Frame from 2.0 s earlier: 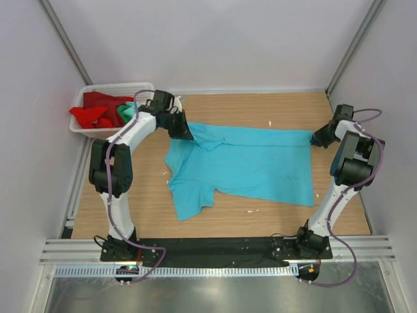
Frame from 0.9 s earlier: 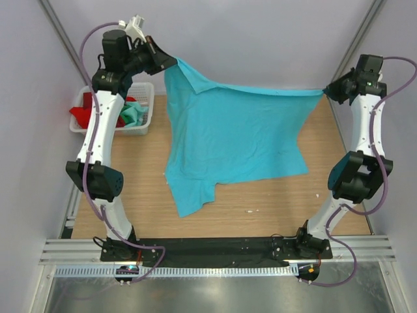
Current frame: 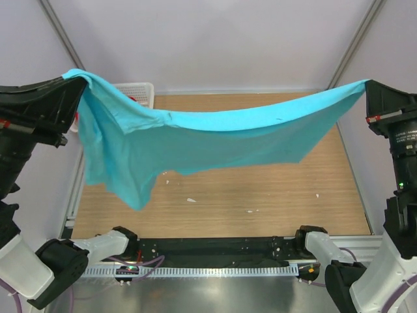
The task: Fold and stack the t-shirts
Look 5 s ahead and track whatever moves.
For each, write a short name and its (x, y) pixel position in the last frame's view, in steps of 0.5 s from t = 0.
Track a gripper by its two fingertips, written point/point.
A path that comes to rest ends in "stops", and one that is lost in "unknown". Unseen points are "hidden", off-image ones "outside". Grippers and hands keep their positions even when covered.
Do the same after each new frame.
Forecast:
turquoise t-shirt: (201, 137) (232, 183) (247, 184) (248, 163) (238, 130) (242, 151) (246, 173) (250, 178) (255, 171) (255, 172) (256, 175)
robot's left gripper: (91, 69)/(91, 69) (179, 87)/(179, 87) (196, 122)/(196, 122) (204, 103)/(204, 103) (171, 41)/(171, 41) (73, 56)/(73, 56) (157, 69)/(157, 69) (194, 128)/(194, 128) (202, 112)/(202, 112) (208, 121)/(208, 121) (205, 133)/(205, 133)
robot's right gripper: (369, 78)/(369, 78) (322, 102)/(322, 102) (303, 127)/(303, 127) (321, 117)/(321, 117) (345, 74)/(345, 74) (392, 49)/(392, 49) (331, 88)/(331, 88) (309, 124)/(309, 124) (314, 106)/(314, 106) (316, 111)/(316, 111) (321, 112)/(321, 112)

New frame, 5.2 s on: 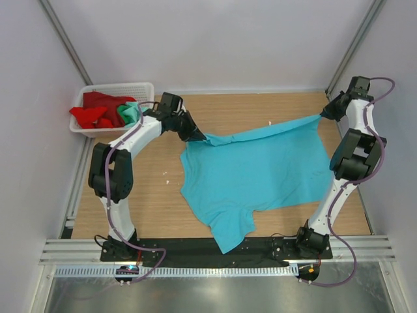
robot's left gripper: (206, 139)/(206, 139) (205, 144)/(205, 144) (206, 160)/(206, 160) (205, 164)/(205, 164) (202, 166)/(202, 166) (201, 171)/(201, 171) (184, 158)/(196, 151) (184, 150)/(194, 148) (184, 152)/(195, 149) (186, 155)/(190, 154) (183, 152)/(183, 152)
robot's right gripper: (322, 115)/(322, 115) (321, 121)/(321, 121) (322, 126)/(322, 126) (324, 129)/(324, 129) (324, 136)/(324, 136) (323, 143)/(323, 143) (322, 135)/(329, 141) (315, 112)/(326, 120) (311, 123)/(322, 129) (310, 128)/(319, 133) (315, 130)/(315, 130)

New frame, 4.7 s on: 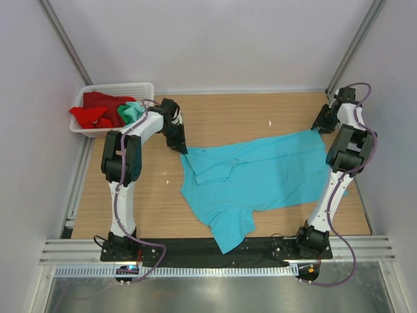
turquoise t-shirt: (258, 182) (254, 173) (251, 165) stops
robot's left gripper: (186, 153)/(187, 153) (179, 144)/(179, 144) (172, 134)/(182, 130) (187, 159)/(196, 159) (195, 202)/(205, 200) (198, 205)/(207, 202) (201, 206)/(209, 203) (205, 203)/(209, 202) (208, 201)/(208, 201) (206, 202)/(206, 202) (206, 198)/(206, 198)
robot's right gripper: (311, 129)/(317, 132) (315, 127)/(315, 127) (314, 118)/(322, 123) (316, 127)/(330, 137) (288, 148)/(302, 156) (289, 147)/(302, 156) (303, 158)/(315, 169) (311, 167)/(321, 179) (324, 177)/(331, 186) (329, 177)/(333, 184) (331, 179)/(332, 181)

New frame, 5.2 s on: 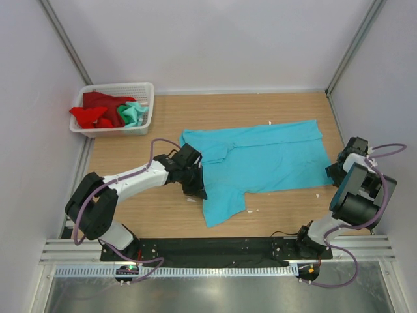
turquoise t-shirt: (251, 164) (251, 164) (252, 164) (252, 163) (253, 161) (253, 157) (252, 153) (252, 149) stops
robot's left gripper: (206, 198)/(206, 198) (207, 197)/(207, 197) (208, 196)/(208, 196) (210, 189)/(210, 189) (207, 183)/(207, 183) (202, 179)/(202, 179) (201, 168)/(201, 168) (201, 160)/(201, 160) (199, 157)/(199, 157) (200, 156)/(200, 156) (201, 154)/(201, 154)
robot's right gripper: (330, 177)/(335, 185) (335, 182)/(339, 189) (338, 181)/(338, 181) (335, 183)/(335, 183) (340, 168)/(340, 168) (337, 159)/(337, 159) (333, 149)/(333, 149) (332, 142)/(332, 142) (328, 140)/(328, 140) stops

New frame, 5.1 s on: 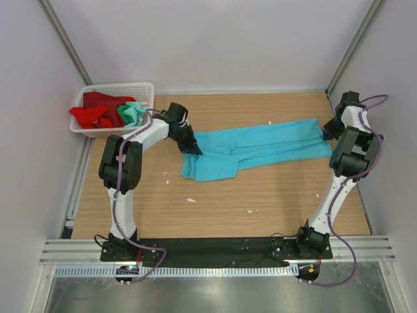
robot's left gripper: (201, 154)/(201, 154) (199, 154)/(199, 154) (193, 155)/(200, 151) (193, 164)/(200, 161) (192, 171)/(198, 170) (190, 173)/(196, 171) (189, 167)/(193, 166) (189, 167)/(193, 166) (189, 163)/(197, 161) (196, 151)/(202, 149) (192, 153)/(198, 152)
robot's right gripper: (326, 140)/(326, 140) (325, 139)/(327, 140) (313, 129)/(321, 135) (239, 148)/(248, 152) (230, 170)/(238, 174) (227, 171)/(229, 172) (222, 146)/(223, 146) (222, 133)/(222, 134) (221, 129)/(224, 135) (256, 130)/(262, 135) (260, 139)/(266, 145)

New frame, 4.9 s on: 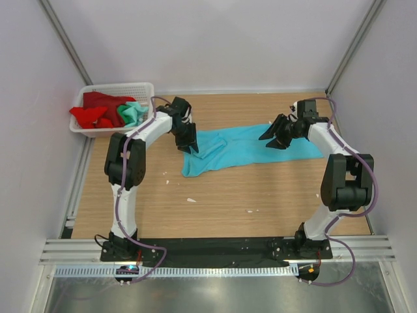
robot's left gripper: (192, 153)/(198, 152) (195, 154)/(197, 153) (197, 142)/(197, 142) (190, 154)/(197, 153) (189, 150)/(194, 148) (191, 149)/(197, 147) (190, 152)/(197, 149) (191, 154)/(197, 151) (192, 152)/(199, 149) (196, 151)/(199, 149) (197, 148)/(197, 148)
robot's right gripper: (260, 139)/(266, 145) (260, 139)/(266, 145) (261, 144)/(267, 150) (226, 128)/(234, 131) (217, 125)/(222, 125) (214, 137)/(219, 136) (217, 134)/(223, 133) (217, 135)/(221, 134) (219, 133)/(220, 133) stops

